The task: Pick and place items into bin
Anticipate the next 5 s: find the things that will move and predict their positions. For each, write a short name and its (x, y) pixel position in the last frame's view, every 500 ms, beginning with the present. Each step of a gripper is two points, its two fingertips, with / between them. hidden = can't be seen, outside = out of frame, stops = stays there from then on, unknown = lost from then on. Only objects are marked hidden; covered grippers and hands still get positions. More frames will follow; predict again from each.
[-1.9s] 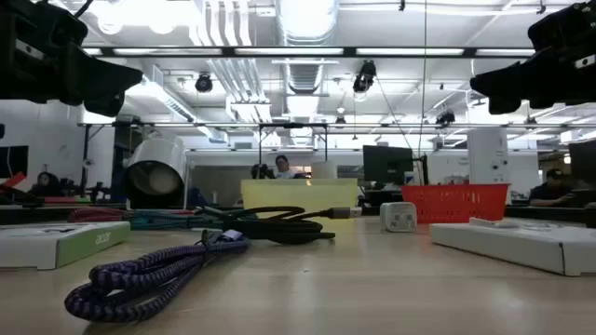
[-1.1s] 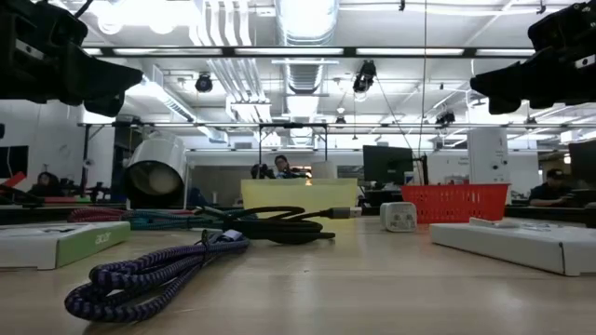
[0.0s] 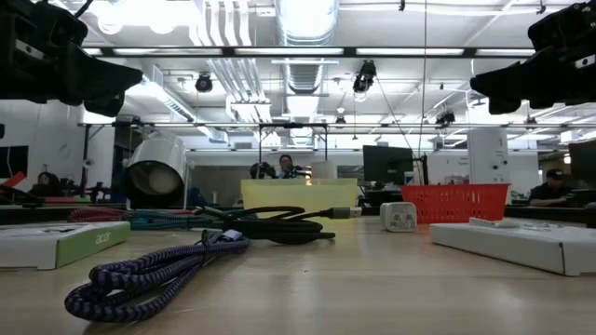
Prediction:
robot's left gripper: (138, 82)/(137, 82) (138, 82)/(137, 82) (138, 82)/(137, 82) (138, 82)/(137, 82) (138, 82)/(137, 82) (138, 77)/(138, 77) (141, 56)/(141, 55) (151, 40)/(145, 33) (159, 52)/(151, 42) (163, 52)/(155, 42) (163, 49)/(156, 39)
robot's right gripper: (474, 81)/(471, 83) (474, 81)/(471, 83) (474, 81)/(471, 83) (474, 81)/(471, 83) (474, 81)/(471, 83) (474, 68)/(471, 67) (477, 36)/(473, 39) (472, 25)/(463, 38) (463, 28)/(452, 48) (440, 63)/(440, 85) (454, 95)/(470, 115)

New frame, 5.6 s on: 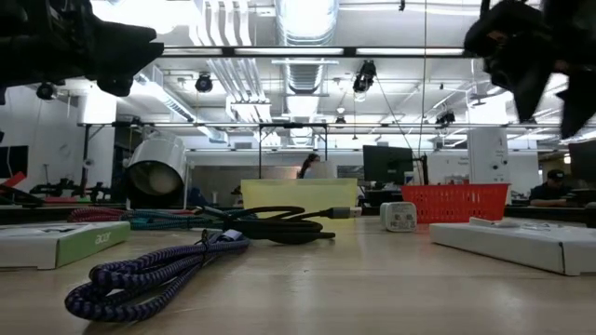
small white adapter: hidden hidden hidden hidden hidden hidden (525, 198) (453, 174) (434, 161) (440, 171) (435, 177)
robot's right gripper: (527, 126)/(565, 141) outside outside outside outside outside (513, 191)/(533, 194) (445, 167)/(459, 169) (428, 157)/(438, 157) (434, 166)/(442, 165) (429, 170)/(432, 170)

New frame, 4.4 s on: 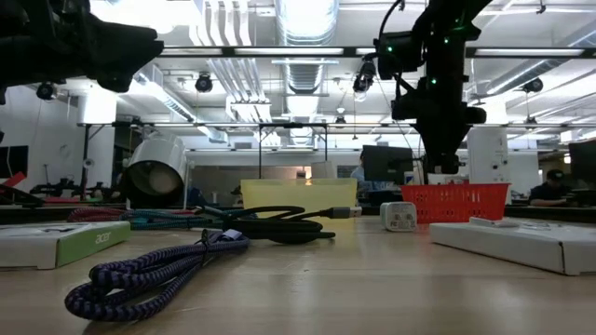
white and blue wall charger: (399, 217) (399, 217) (399, 217) (399, 217) (399, 217) (399, 217) (399, 217) (399, 217) (399, 217) (391, 217) (384, 217)
robot's right gripper: (435, 166)/(443, 165) (426, 168)/(431, 167) (426, 178)/(429, 177) (423, 177)/(429, 177) (412, 165)/(417, 169) (399, 128)/(389, 134) (397, 124)/(374, 125) (352, 117)/(371, 133) (378, 158)/(402, 171) (369, 200)/(396, 209) (367, 207)/(393, 214)

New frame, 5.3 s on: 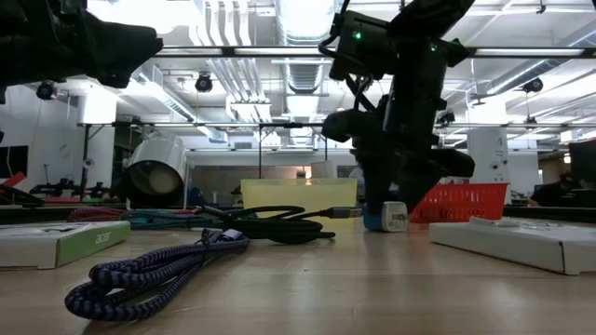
white and blue wall charger: (386, 217) (404, 186) (427, 147) (463, 158) (465, 177) hidden hidden hidden hidden hidden hidden
robot's left gripper: (164, 49)/(157, 43) (164, 50)/(157, 43) (164, 50)/(157, 43) (164, 50)/(157, 43) (164, 50)/(157, 43) (164, 50)/(157, 43) (164, 50)/(157, 44) (164, 50)/(157, 43) (167, 50)/(160, 47) (188, 84)/(182, 82) (181, 121)/(185, 117)
robot's right gripper: (373, 215)/(394, 220) (374, 195)/(390, 199) (422, 149)/(434, 146) (457, 159)/(470, 156) (457, 180)/(471, 179) (451, 183)/(471, 181) (384, 150)/(396, 151) (323, 77)/(324, 83) (348, 35)/(346, 38) (331, 42)/(333, 39) (329, 67)/(332, 63)

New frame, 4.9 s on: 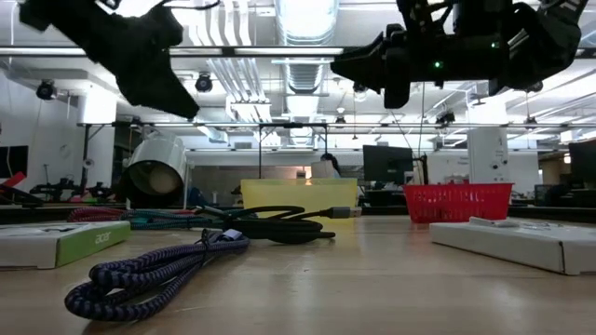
red braided cable: (125, 217) (125, 217) (125, 217) (125, 217) (125, 217) (114, 197) (219, 125) (280, 110) (300, 136) hidden hidden
robot's left gripper: (193, 112)/(195, 107) (119, 158)/(129, 157) (93, 194)/(101, 197) (101, 203)/(110, 205) (88, 223)/(91, 227) (67, 196)/(67, 196) (180, 144)/(180, 144) (267, 124)/(268, 124) (282, 157)/(282, 157) (285, 160)/(289, 159) (268, 146)/(271, 142)

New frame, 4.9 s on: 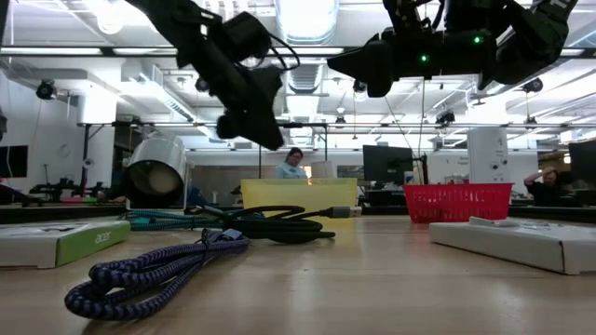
teal braided cable: (188, 220) (188, 220) (188, 220) (188, 220) (190, 220) (201, 209) (241, 169) (296, 113) (292, 114) (292, 111) hidden
robot's left gripper: (274, 147)/(278, 143) (230, 135)/(228, 131) (196, 176)/(189, 175) (194, 205)/(188, 206) (199, 225)/(194, 227) (200, 223)/(199, 224) (261, 154)/(261, 154) (293, 115)/(293, 115) (288, 114)/(289, 115) (289, 111)/(292, 112) (296, 108)/(299, 108)

